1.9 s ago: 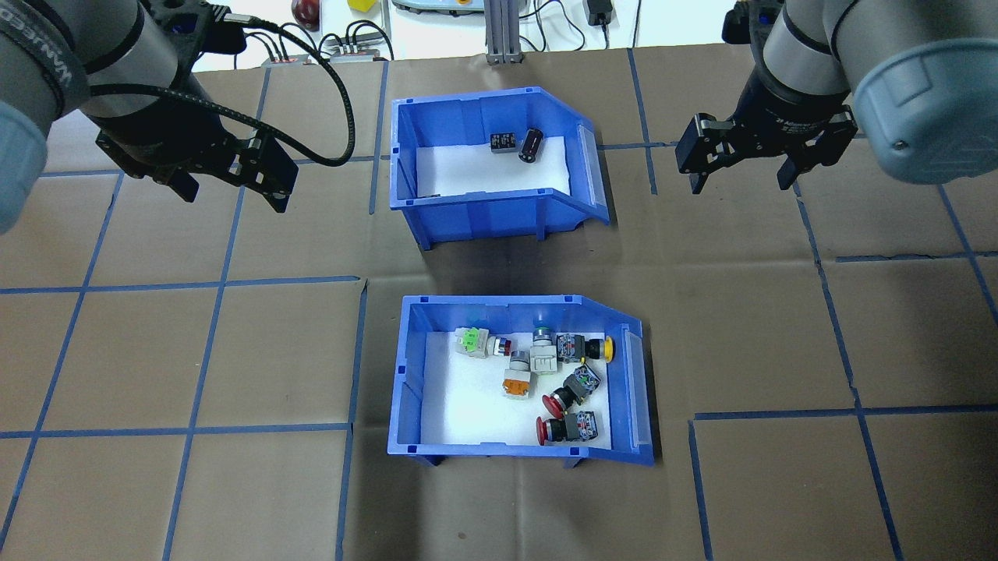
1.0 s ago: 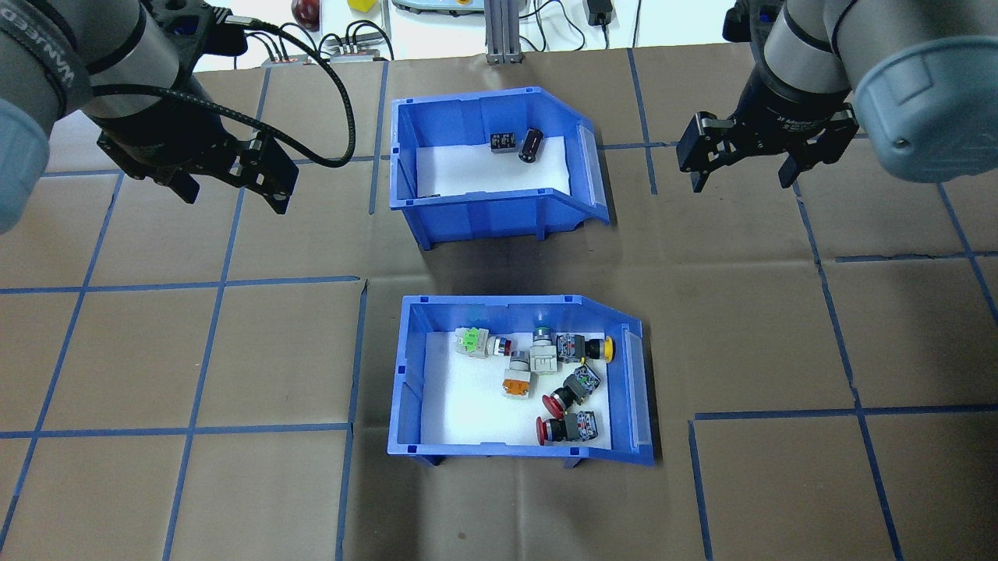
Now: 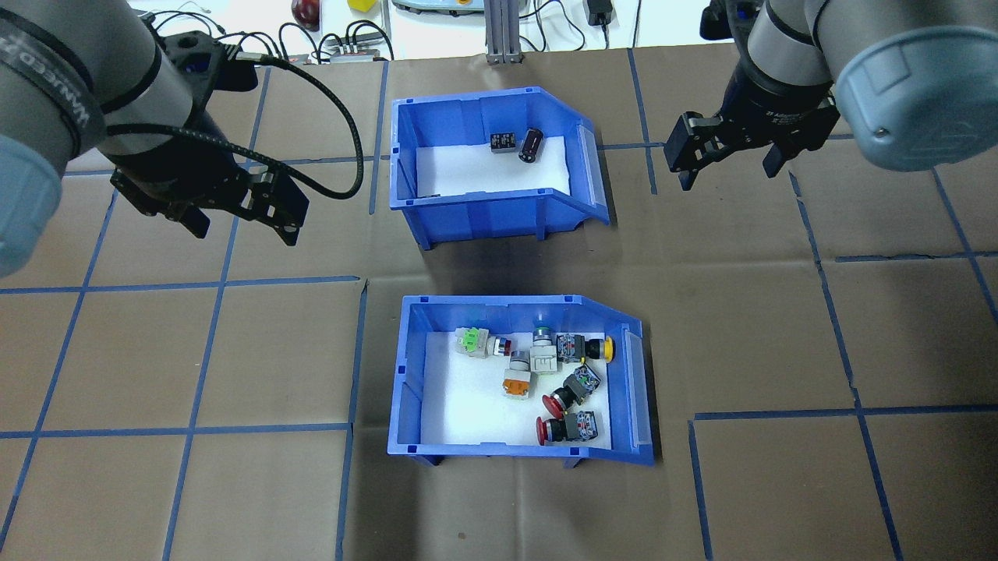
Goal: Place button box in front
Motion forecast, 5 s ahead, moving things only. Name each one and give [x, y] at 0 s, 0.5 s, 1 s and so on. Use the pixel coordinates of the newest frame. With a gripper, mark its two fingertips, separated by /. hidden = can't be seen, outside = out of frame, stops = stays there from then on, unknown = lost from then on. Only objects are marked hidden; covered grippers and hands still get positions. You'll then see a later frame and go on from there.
blue bin with push buttons: [518, 379] [518, 379] [518, 379] [518, 379] [518, 379] [518, 379] [518, 379] [519, 384] [504, 369] [467, 317] [447, 244]
blue bin with black capacitors: [496, 165] [496, 165] [496, 165] [496, 165] [496, 165] [496, 165] [496, 165] [496, 165] [524, 132] [607, 83] [698, 70]
robot's left gripper: [209, 230]/[292, 237] [263, 337]/[339, 299] [318, 443]/[368, 370] [394, 503]/[411, 421] [465, 508]/[463, 429] [481, 489]/[480, 414] [492, 472]/[492, 439] [510, 468]/[510, 468] [504, 454]/[504, 454] [460, 397]/[460, 397] [432, 298]/[432, 298]
robot's right gripper: [687, 183]/[766, 172] [676, 163]/[742, 132] [611, 147]/[650, 101] [527, 153]/[547, 101] [476, 196]/[479, 144] [463, 223]/[460, 173] [472, 230]/[471, 205] [478, 207]/[478, 205] [489, 173]/[489, 171] [580, 120]/[579, 117] [704, 107]/[704, 104]

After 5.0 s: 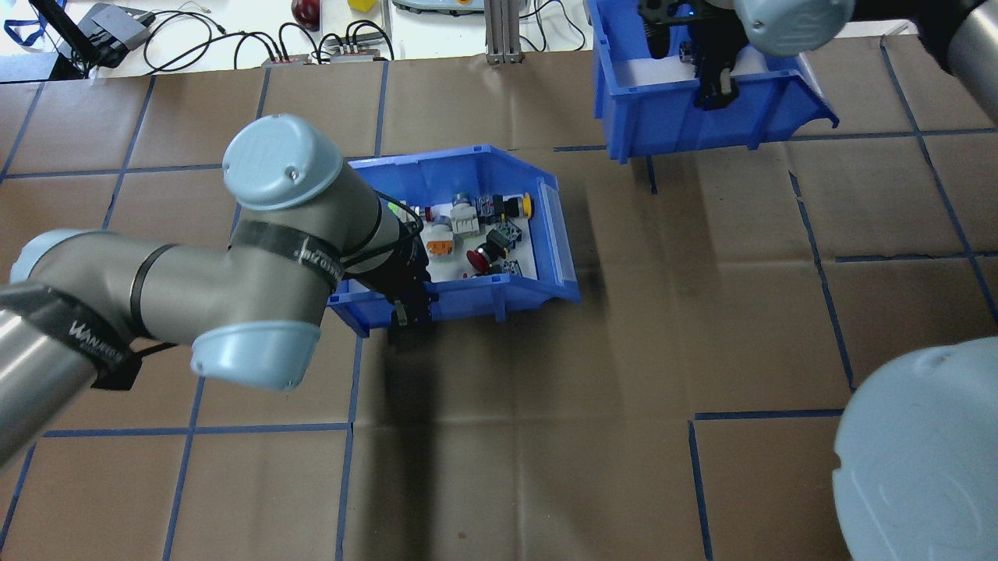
blue bin with push buttons: [446, 237] [480, 168] [502, 162] [513, 162] stops
blue bin with black capacitors: [706, 70] [775, 123] [784, 185] [783, 226] [784, 245] [780, 265] [768, 281] [725, 292] [654, 305] [603, 319] [581, 336]
robot's left gripper: [434, 290]/[434, 290] [470, 218]/[470, 217] [489, 209]/[489, 208] [502, 211]/[502, 210] [505, 206]/[505, 204] [506, 218]/[505, 193] [504, 228]/[503, 177] [453, 230]/[478, 176] [340, 219]/[412, 188] [267, 196]/[350, 207] [262, 212]/[343, 227]
robot's right gripper: [713, 109]/[712, 107] [774, 160]/[773, 157] [782, 227]/[782, 224] [779, 273]/[779, 270] [780, 293]/[779, 291] [779, 316]/[778, 313] [761, 337]/[760, 333] [706, 356]/[705, 352] [637, 372]/[637, 368] [585, 387]/[585, 382] [565, 409]/[564, 399]

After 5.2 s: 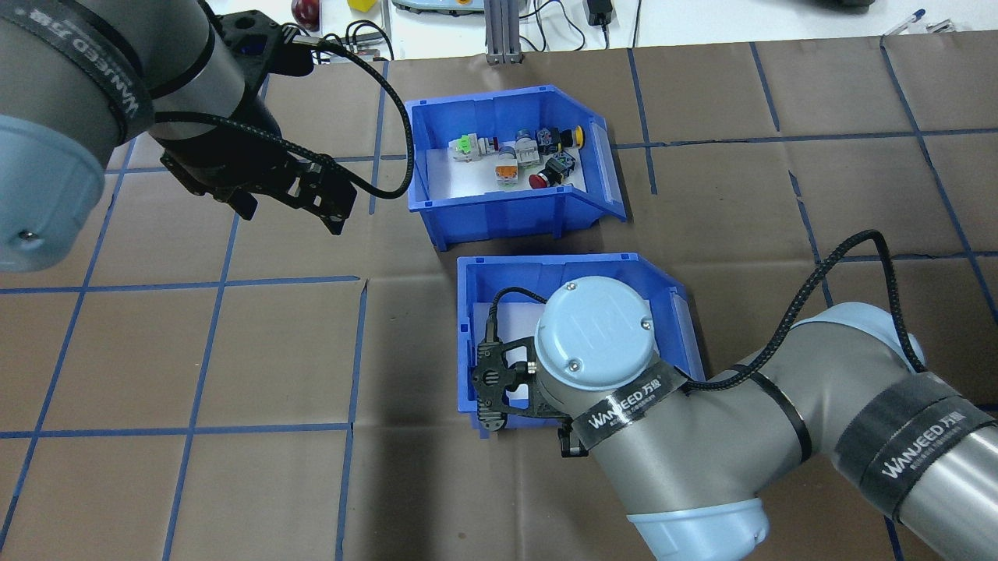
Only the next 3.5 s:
blue bin with black capacitors: [579, 341] [576, 353] [577, 360] stops
robot's right gripper: [566, 438]/[562, 377] [563, 433]/[560, 359] [583, 407]/[583, 326] [651, 336]/[674, 264] [691, 262]/[753, 220] [693, 190]/[772, 170] [697, 188]/[780, 182] [713, 192]/[800, 189]

